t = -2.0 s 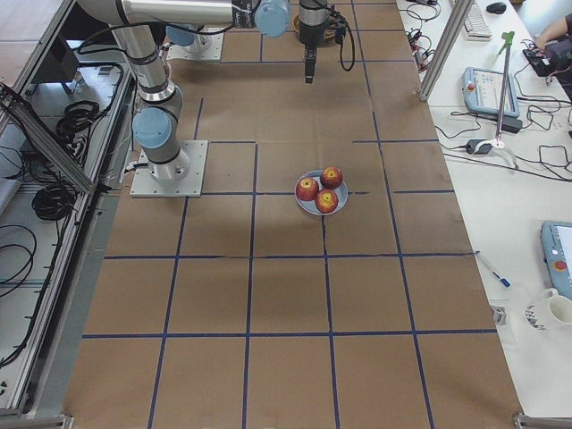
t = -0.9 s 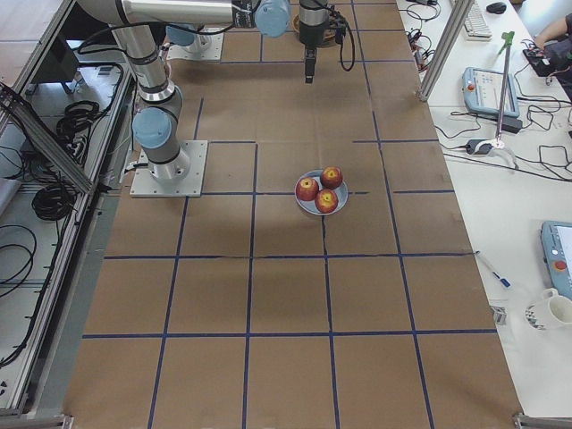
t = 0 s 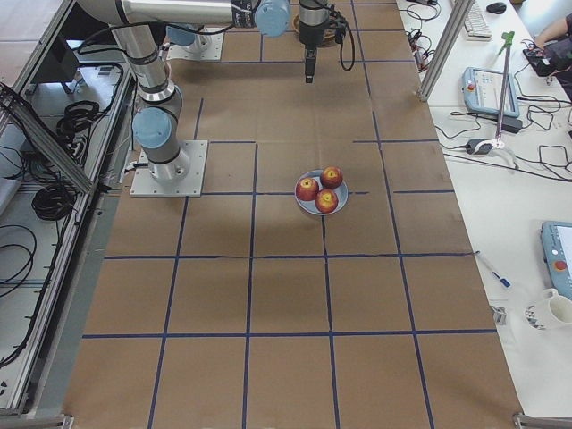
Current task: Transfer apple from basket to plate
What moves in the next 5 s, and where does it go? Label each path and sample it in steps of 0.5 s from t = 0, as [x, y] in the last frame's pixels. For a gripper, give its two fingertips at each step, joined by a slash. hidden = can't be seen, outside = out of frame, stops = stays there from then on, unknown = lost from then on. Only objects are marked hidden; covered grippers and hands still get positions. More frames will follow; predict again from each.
red-yellow apple: hidden hidden hidden hidden hidden hidden hidden hidden [324, 46] [319, 77] [316, 90]
right gripper (far arm): outside outside [319, 14]/[318, 5] [317, 21]/[316, 12] [315, 29]/[314, 20] [315, 27]/[314, 18] [317, 24]/[316, 16] [323, 34]/[322, 25] [325, 51]/[324, 42] [320, 81]/[319, 72] [317, 95]/[316, 86]

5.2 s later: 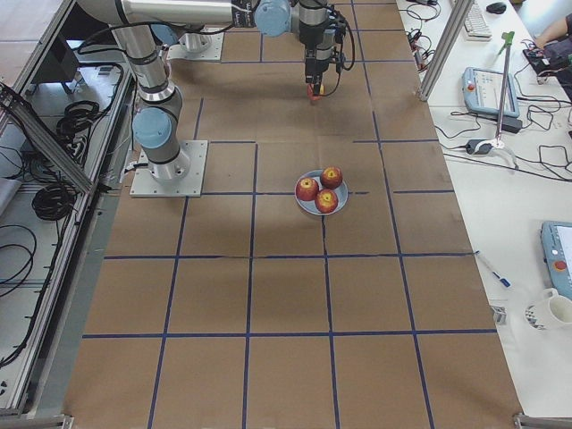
left gripper (near arm): [309, 82]/[308, 78] [309, 82]/[308, 78] [309, 82]/[308, 78] [309, 83]/[309, 78] [313, 77]/[313, 71] [319, 68]/[319, 60] [323, 66]/[322, 57] [320, 78]/[319, 68] [317, 90]/[317, 79] [315, 99]/[315, 88] [317, 96]/[317, 86]
right gripper (far arm): [316, 97]/[315, 88] [317, 87]/[316, 77] [318, 76]/[317, 66] [316, 41]/[315, 32] outside outside outside outside outside outside outside

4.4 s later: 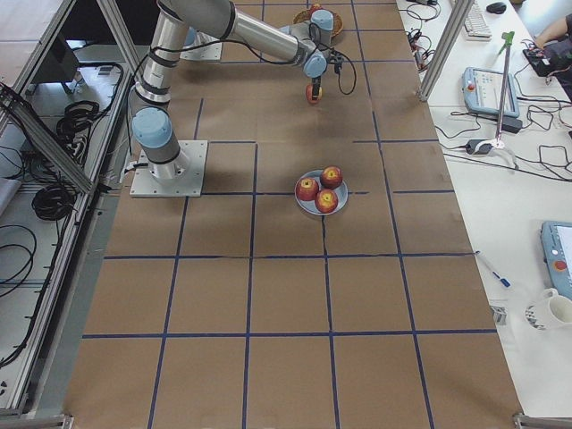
red-yellow apple: [314, 93] [316, 90] [320, 89] [328, 93] [330, 109] [328, 135] [326, 161] [325, 175] stops
left gripper (near arm): [315, 99]/[315, 88] [316, 97]/[316, 86] [320, 96]/[320, 86] [328, 100]/[328, 89] [331, 116]/[330, 105] [329, 142]/[328, 131] [328, 168]/[326, 156] [328, 183]/[325, 169] [329, 185]/[323, 168] [329, 171]/[323, 152] [329, 140]/[323, 121]

